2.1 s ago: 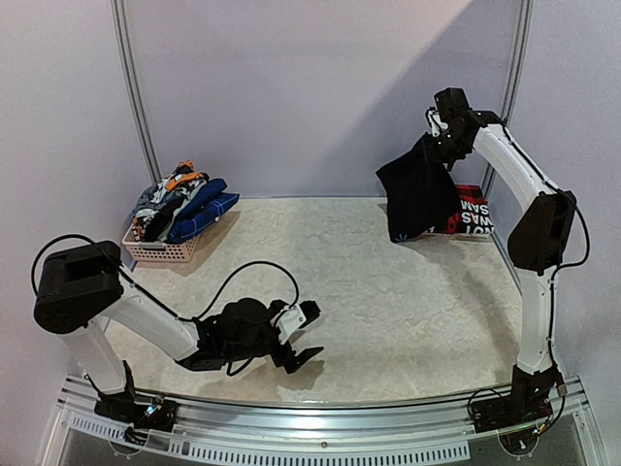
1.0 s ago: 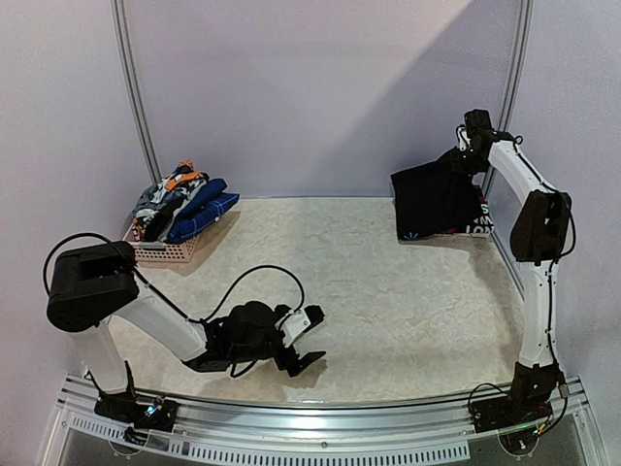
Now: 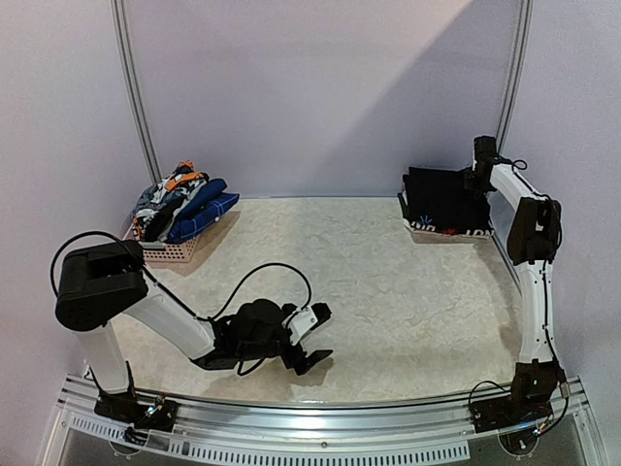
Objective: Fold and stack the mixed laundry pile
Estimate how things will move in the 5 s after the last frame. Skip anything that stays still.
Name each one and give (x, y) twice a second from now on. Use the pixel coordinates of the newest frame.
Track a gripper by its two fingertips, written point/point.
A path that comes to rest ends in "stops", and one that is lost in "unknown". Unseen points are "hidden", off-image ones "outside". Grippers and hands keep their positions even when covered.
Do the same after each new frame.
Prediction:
robot's left gripper: (312, 317)/(331, 351) (311, 318)/(330, 352) (308, 319)/(328, 352) (305, 315)/(326, 347) (301, 310)/(323, 341) (295, 302)/(319, 331) (267, 260)/(301, 286) (223, 214)/(263, 229) (180, 212)/(213, 213) (173, 231)/(197, 227) (188, 226)/(188, 226)
robot's right gripper: (477, 184)/(479, 184) (478, 172)/(496, 177) (464, 157)/(482, 164) (450, 160)/(467, 168) (442, 176)/(457, 185) (443, 173)/(458, 181) (421, 158)/(439, 164) (412, 178)/(433, 185) (407, 211)/(427, 217) (403, 211)/(423, 218) (402, 213)/(421, 220)

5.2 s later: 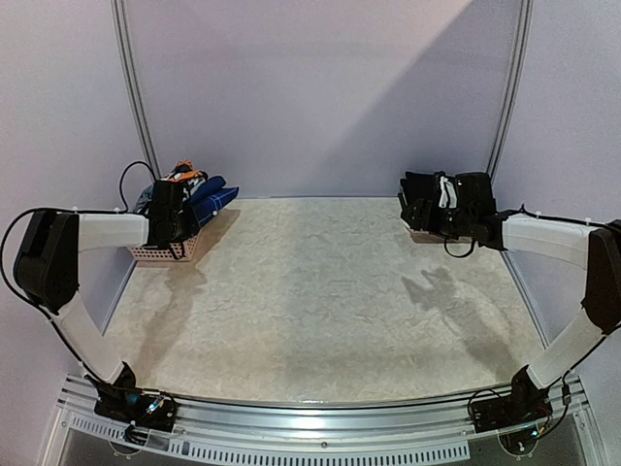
blue plaid shirt: (204, 212) (172, 205) (163, 196) (159, 181) (173, 173) (228, 194) (265, 210) (269, 220) (272, 229) (284, 261) (308, 201)
plain navy garment: (202, 194) (183, 192) (179, 203) (178, 216) (178, 224) (183, 234) (185, 241) stops
robot's left gripper: (185, 222)/(186, 222) (144, 195)/(145, 194) (138, 172)/(138, 171) (123, 146)/(123, 145) (131, 136)/(132, 135) (188, 149)/(189, 148) (241, 172)/(241, 171) (250, 174)/(250, 173) (246, 195)/(250, 191) (209, 189)/(238, 173) (194, 183)/(220, 180)
robot's right gripper: (401, 215)/(421, 222) (398, 217)/(417, 224) (395, 216)/(415, 222) (391, 221)/(411, 227) (375, 224)/(396, 227) (308, 256)/(326, 238) (283, 235)/(299, 212) (281, 240)/(289, 228) (294, 232)/(295, 231) (300, 146)/(300, 146) (322, 45)/(323, 45)

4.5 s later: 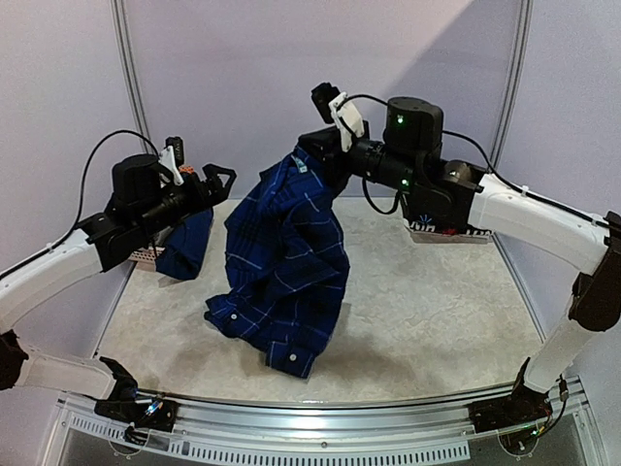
blue plaid shirt: (285, 263) (309, 196) (355, 176) (335, 181) (318, 184) (292, 185) (258, 194) (284, 237) (340, 302) stops
robot's left gripper: (206, 189)/(235, 174) (195, 181)/(221, 180) (227, 171)/(243, 185) (276, 187)/(292, 211) (291, 210)/(291, 210) (221, 155)/(221, 155) (136, 81)/(136, 81) (280, 104)/(280, 104) (337, 227)/(337, 227) (350, 233)/(350, 233) (337, 239)/(358, 249)
robot's right gripper: (300, 141)/(301, 140) (324, 39)/(324, 39) outside outside (333, 16)/(334, 16) (347, 10)/(348, 9) (290, 37)/(291, 36) (408, 177)/(408, 177) (451, 260)/(452, 261) (458, 267)/(489, 282) (391, 258)/(422, 255)

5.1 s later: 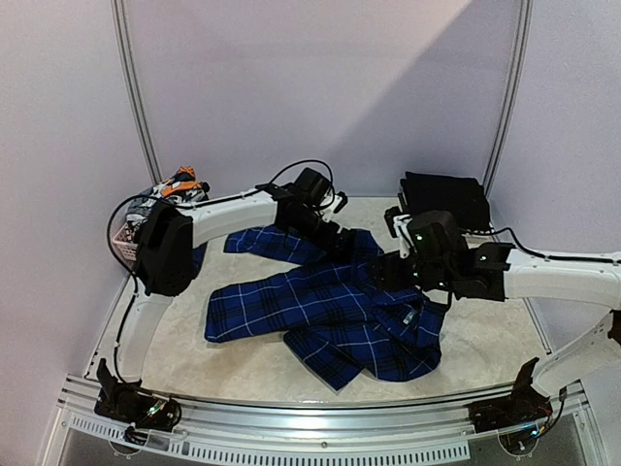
robot's left gripper: (320, 236)/(347, 248) (265, 250)/(297, 262) (215, 275)/(248, 280) (204, 290)/(233, 290) (226, 289)/(226, 289) (222, 271)/(222, 271) (211, 279)/(233, 278) (214, 298)/(230, 298) (231, 294)/(231, 294) (224, 277)/(224, 277) (209, 297)/(226, 296)
robot's right gripper: (366, 267)/(394, 260) (350, 293)/(374, 282) (362, 308)/(386, 296) (373, 309)/(386, 303) (385, 306)/(387, 306) (402, 280)/(404, 280) (409, 262)/(411, 261) stops

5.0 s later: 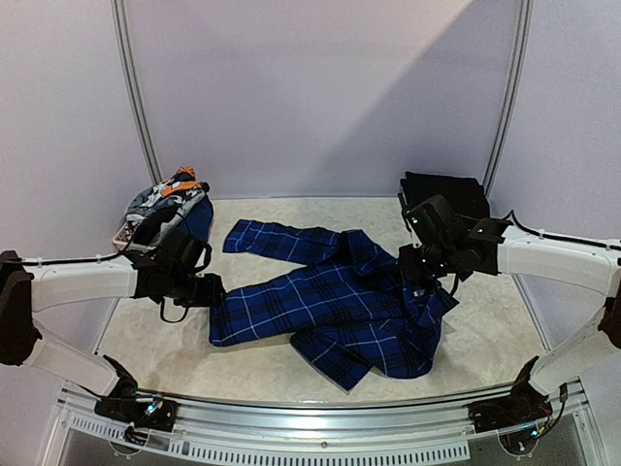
blue plaid shirt: (341, 302) (341, 302) (341, 303) (340, 302) (318, 293) (314, 282) stops
robot's left gripper: (209, 297)/(226, 296) (219, 296)/(234, 295) (228, 294)/(235, 293) (229, 278)/(229, 278) (207, 248)/(207, 248) (196, 202)/(196, 202) (222, 227)/(222, 227) (218, 207)/(236, 207) (212, 227)/(240, 230) (212, 290)/(234, 295) (215, 321)/(235, 329)
robot's right gripper: (407, 260)/(408, 260) (404, 264)/(406, 263) (403, 266)/(405, 265) (406, 263)/(407, 263) (414, 248)/(416, 248) (431, 211)/(432, 211) (427, 233)/(429, 233) (423, 227)/(434, 228) (422, 225)/(446, 226) (372, 239)/(395, 230) (365, 242)/(387, 231)

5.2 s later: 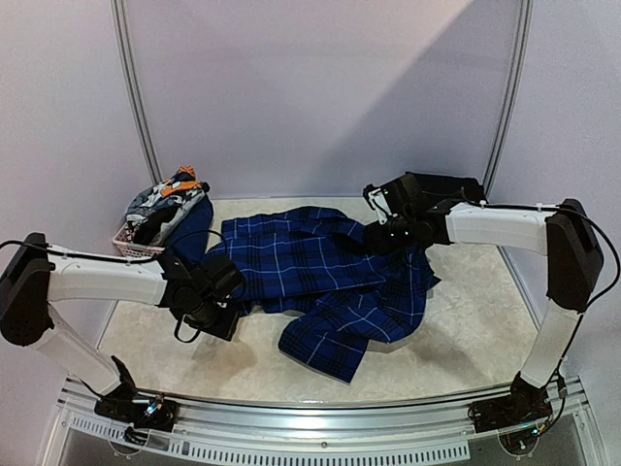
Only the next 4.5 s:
robot's left gripper: (215, 325)/(235, 332) (214, 327)/(233, 333) (213, 314)/(235, 320) (236, 285)/(255, 288) (239, 273)/(257, 275) (244, 274)/(259, 276) (241, 280)/(255, 282) (242, 280)/(254, 281) (243, 279)/(254, 280) (229, 277)/(247, 279)
robot's right gripper: (364, 240)/(387, 229) (353, 241)/(375, 230) (333, 248)/(353, 234) (328, 249)/(348, 234) (342, 244)/(357, 230) (347, 231)/(351, 226) (354, 216)/(354, 215) (374, 192)/(374, 192) (382, 197)/(386, 197) (375, 191)/(395, 193)

